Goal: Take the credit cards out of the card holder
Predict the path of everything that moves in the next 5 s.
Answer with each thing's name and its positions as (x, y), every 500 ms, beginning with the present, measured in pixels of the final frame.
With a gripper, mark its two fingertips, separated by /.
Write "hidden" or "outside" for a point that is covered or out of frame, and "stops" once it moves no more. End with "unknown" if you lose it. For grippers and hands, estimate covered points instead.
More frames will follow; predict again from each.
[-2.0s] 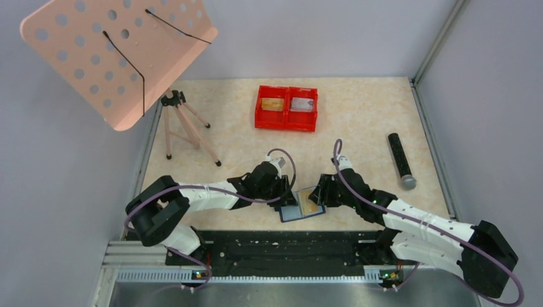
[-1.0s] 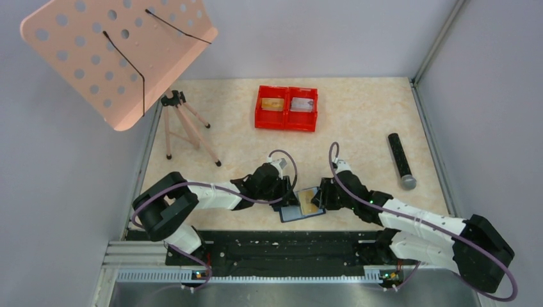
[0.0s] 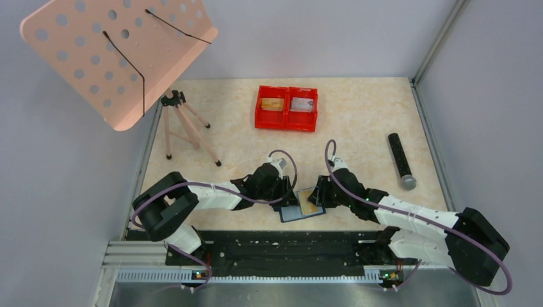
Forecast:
gold credit card: (309, 202) (308, 202) (307, 202) (306, 202) (306, 202) (305, 203) (296, 199) (288, 196) (289, 202) (292, 208) (294, 193)
robot's left gripper: (294, 204)/(299, 204) (295, 205)/(300, 204) (296, 205)/(300, 204) (298, 206)/(299, 206) (299, 207)/(302, 206) (300, 206)/(300, 206) (297, 204)/(297, 204) (283, 199)/(283, 199) (283, 207)/(283, 207) (286, 210)/(286, 210) (273, 180)/(280, 182)
robot's right gripper: (309, 198)/(315, 198) (308, 199)/(314, 200) (308, 201)/(312, 201) (308, 201)/(312, 202) (309, 202)/(312, 202) (309, 202)/(313, 203) (314, 200)/(317, 200) (314, 198)/(318, 198) (299, 195)/(307, 186) (296, 199)/(296, 198) (297, 184)/(297, 184)

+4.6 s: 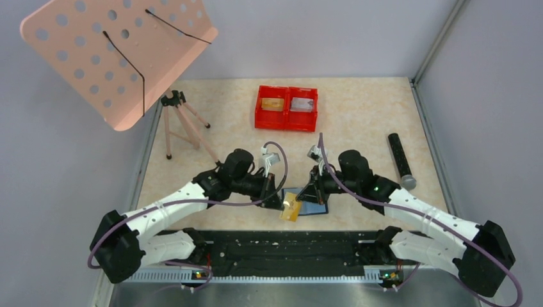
gold credit card: (290, 207) (295, 188) (299, 168) (305, 163) (311, 158) (311, 155) (310, 153) (295, 136) (280, 119) (272, 104) (272, 103)
robot's left gripper: (284, 207)/(284, 207) (273, 179)/(281, 180) (279, 169)/(285, 169) (287, 168)/(291, 166) (295, 159)/(297, 158) (301, 157)/(301, 157) (297, 151)/(297, 151) (279, 131)/(279, 131) (271, 118)/(271, 118) (270, 102)/(270, 102) (269, 99)/(269, 99)
robot's right gripper: (296, 197)/(296, 197) (299, 180)/(299, 180) (310, 166)/(310, 166) (319, 160)/(319, 160) (322, 158)/(322, 158) (325, 158)/(325, 158) (328, 160)/(329, 164) (334, 164)/(340, 171) (340, 162)/(350, 169) stops

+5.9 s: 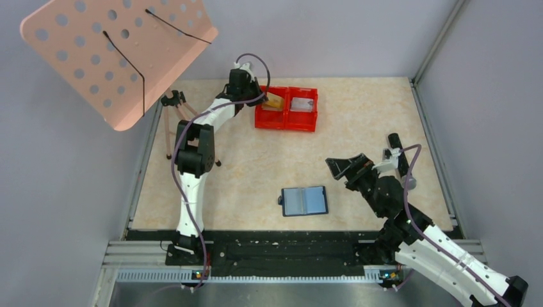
robot's left gripper: (266, 99)/(266, 99) (267, 96)/(267, 96) (264, 94)/(268, 93) (265, 98)/(267, 98) (271, 108)/(271, 108) (269, 115)/(269, 115) (270, 113)/(270, 113) (271, 112)/(271, 112) (273, 111)/(273, 111) (274, 111)/(274, 111) (273, 97)/(274, 97)
robot's right gripper: (328, 159)/(341, 166) (328, 157)/(342, 165) (329, 156)/(344, 163) (331, 155)/(344, 163) (332, 155)/(345, 163) (334, 157)/(347, 164) (335, 157)/(348, 164) (337, 156)/(350, 164) (337, 156)/(351, 163) (337, 159)/(352, 166) (332, 165)/(352, 171)

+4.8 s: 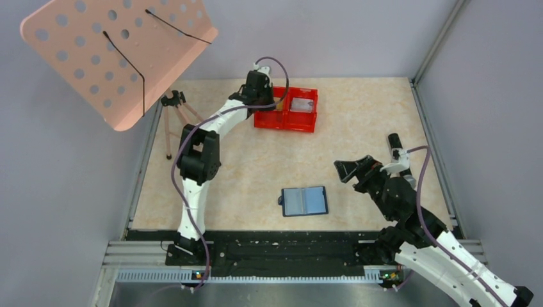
robot's left gripper: (274, 106)/(274, 106) (269, 112)/(272, 112) (270, 181)/(277, 181) (277, 195)/(286, 196) (282, 202)/(283, 202) (288, 197)/(288, 197) stops
robot's right gripper: (336, 161)/(353, 168) (323, 172)/(343, 176) (313, 185)/(327, 187) (313, 184)/(326, 186) (312, 185)/(324, 187) (302, 195)/(317, 196) (300, 200)/(314, 201) (298, 199)/(311, 200) (300, 200)/(308, 201) stops

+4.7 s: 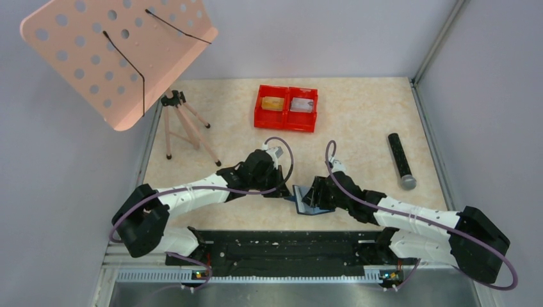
robot's left gripper: (290, 195)/(290, 195) (290, 195)/(290, 195) (290, 196)/(290, 196) (289, 196)/(289, 196) (289, 196)/(289, 196) (284, 196)/(284, 196) (279, 192)/(287, 192) (281, 190)/(288, 190) (283, 190)/(289, 189) (298, 198)/(302, 198) (302, 200)/(306, 200)
robot's right gripper: (303, 199)/(311, 200) (303, 200)/(312, 200) (304, 200)/(312, 200) (306, 199)/(317, 200) (307, 197)/(321, 197) (308, 191)/(322, 191) (310, 193)/(316, 193) (297, 202)/(302, 202) (294, 203)/(299, 203) (311, 192)/(317, 193) (317, 197)/(322, 198)

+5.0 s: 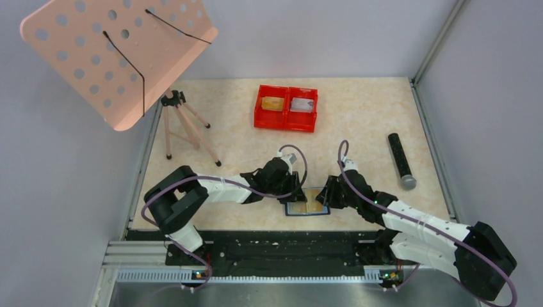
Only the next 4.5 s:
gold credit card: (314, 201) (313, 201) (312, 200) (311, 201) (305, 199) (298, 197) (294, 198) (291, 200) stops
robot's left gripper: (302, 200)/(306, 200) (303, 200)/(307, 200) (304, 201)/(308, 201) (307, 201)/(307, 201) (299, 198)/(299, 198) (292, 196)/(292, 196) (291, 198)/(291, 198) (286, 199)/(286, 199) (282, 198)/(282, 198) (286, 202)/(286, 202)
robot's right gripper: (317, 197)/(322, 198) (317, 199)/(321, 200) (318, 200)/(320, 200) (319, 200)/(321, 201) (321, 201)/(323, 202) (322, 203)/(324, 203) (310, 196)/(312, 196) (309, 198)/(312, 198) (299, 181)/(307, 176) (291, 193)/(296, 185)

